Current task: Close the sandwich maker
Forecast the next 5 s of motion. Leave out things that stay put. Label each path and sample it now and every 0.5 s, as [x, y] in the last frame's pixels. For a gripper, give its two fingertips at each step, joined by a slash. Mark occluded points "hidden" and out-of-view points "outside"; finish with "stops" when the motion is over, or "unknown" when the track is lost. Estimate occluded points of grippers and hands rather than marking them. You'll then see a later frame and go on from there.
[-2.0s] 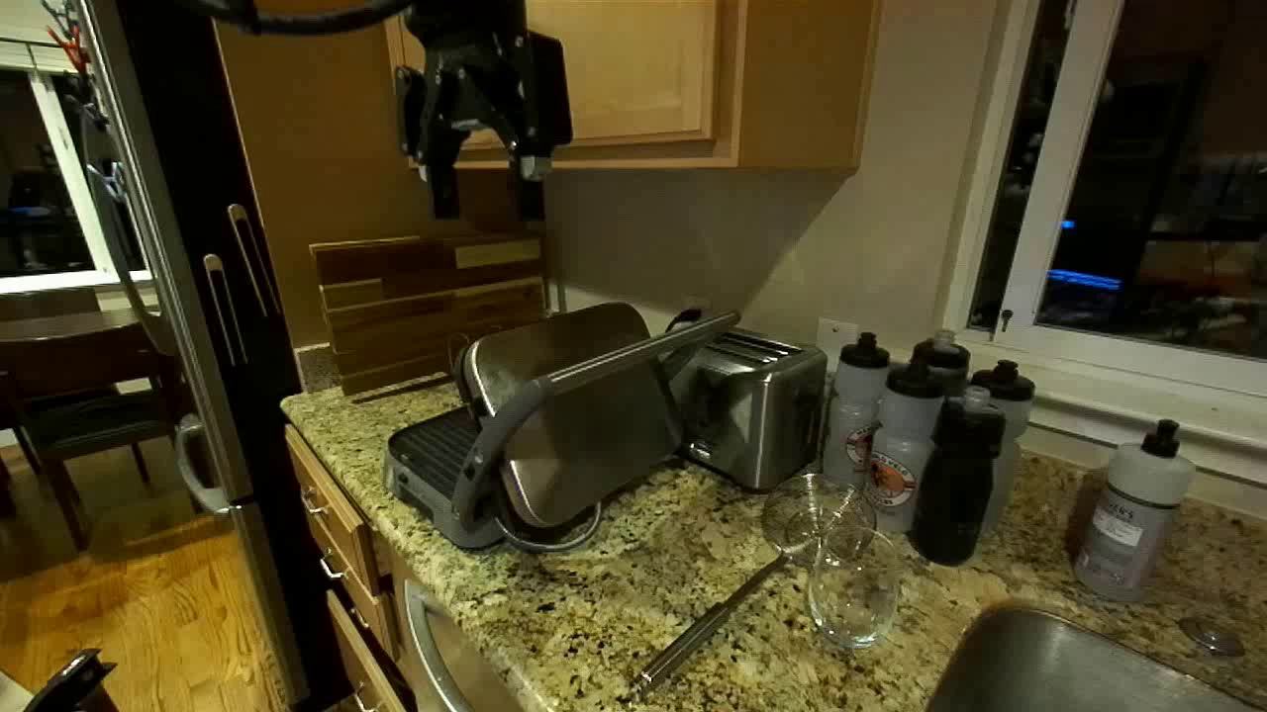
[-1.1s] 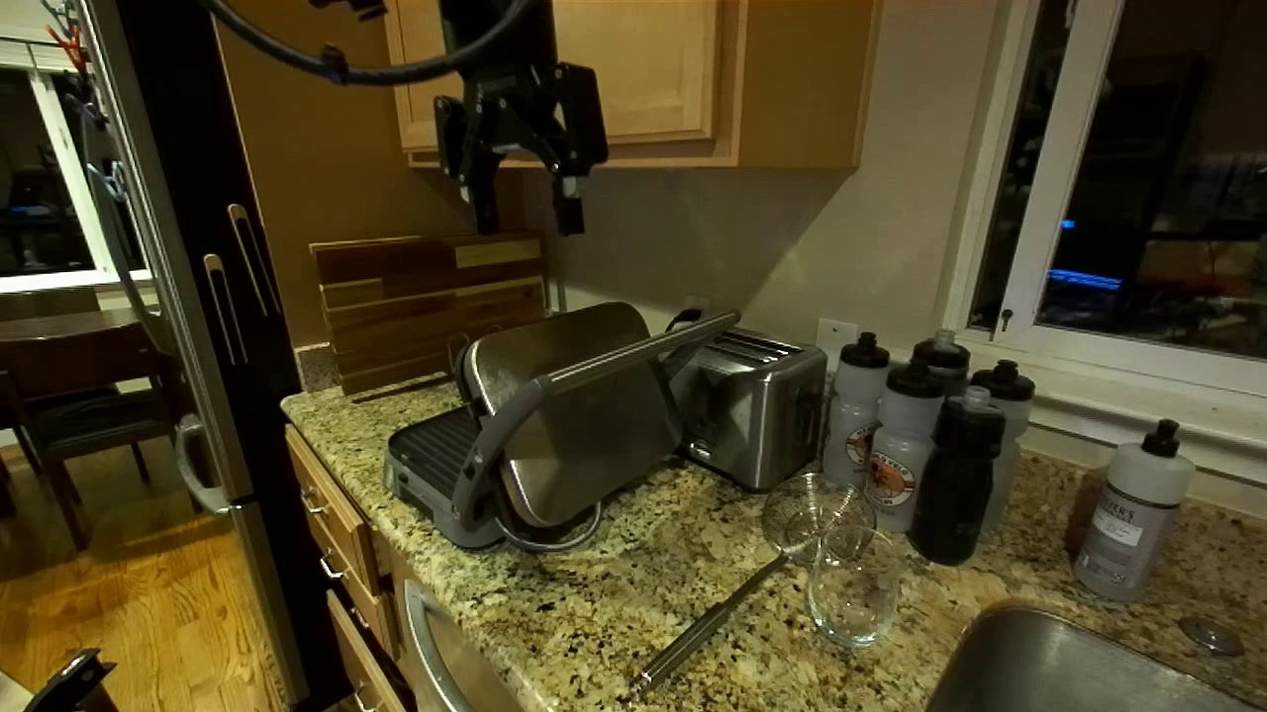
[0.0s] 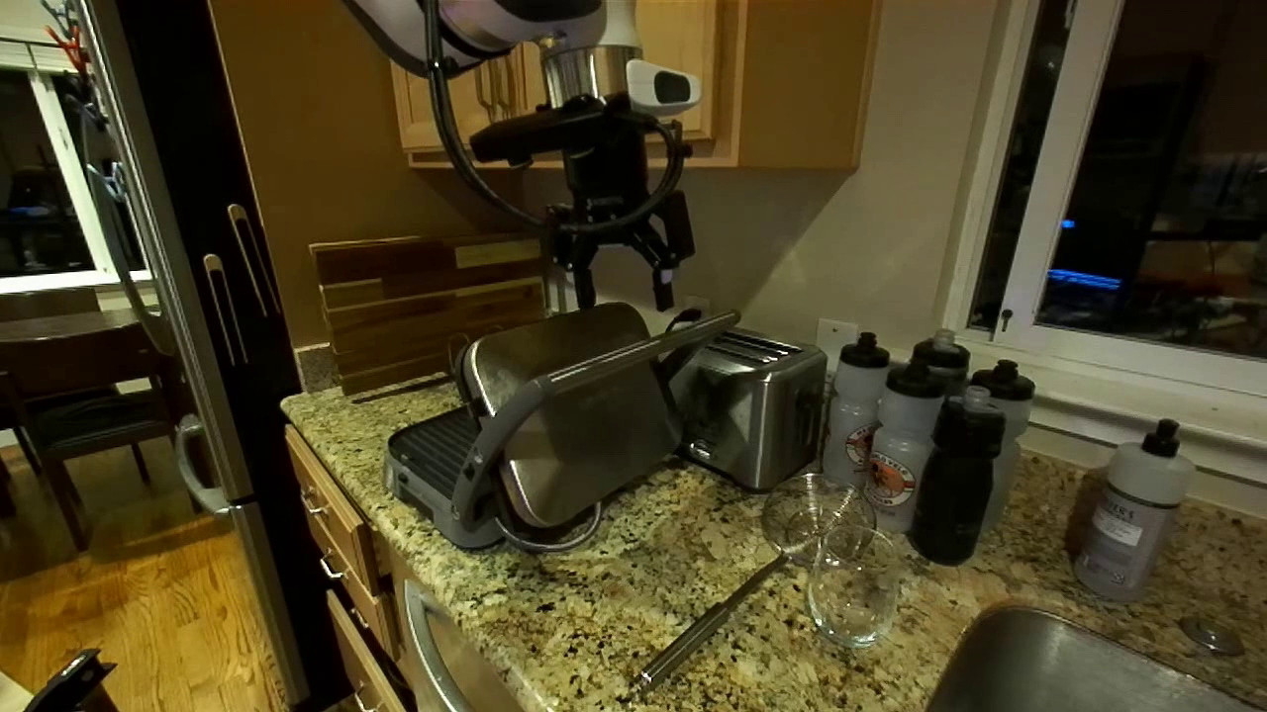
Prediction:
silver sandwich maker: [548, 427] [548, 427] [548, 427] [548, 427] [548, 427] [547, 426] [542, 424] [538, 421] [538, 421] [534, 418] [519, 411]
black robot gripper: [586, 307]/[665, 309] [589, 314]/[668, 318] [599, 338]/[674, 348] [609, 350]/[674, 361] [632, 358]/[667, 366] [644, 357]/[660, 363] [634, 337]/[650, 344] [626, 320]/[641, 328] [626, 321]/[642, 329] [605, 314]/[620, 322] [538, 296]/[551, 303]

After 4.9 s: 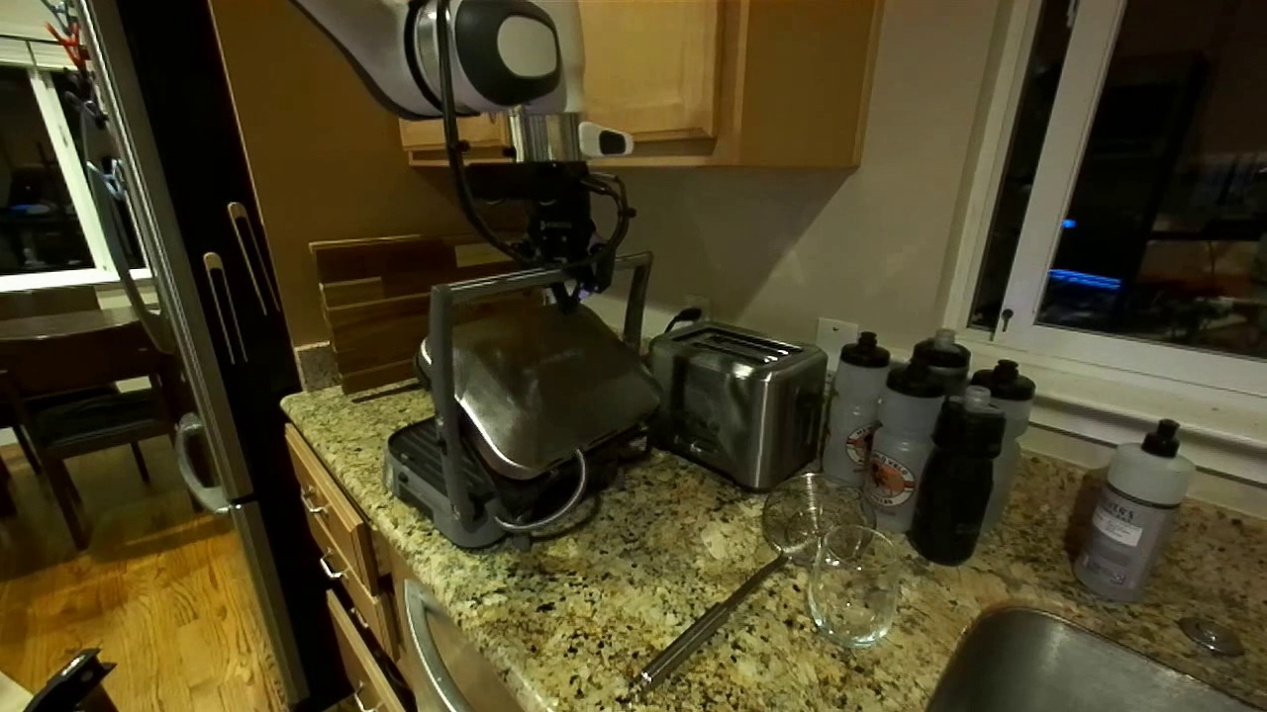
silver sandwich maker: [523, 409] [510, 414] [501, 424] [499, 432] stops
black robot gripper: [556, 297]/[570, 305] [489, 297]/[501, 303] [460, 329]/[472, 335] [453, 345]/[465, 351] [451, 363]/[463, 369] [451, 368]/[463, 373] [453, 364]/[465, 370] [455, 366]/[471, 372] [454, 358]/[483, 369] [453, 349]/[496, 365] [457, 333]/[509, 346]

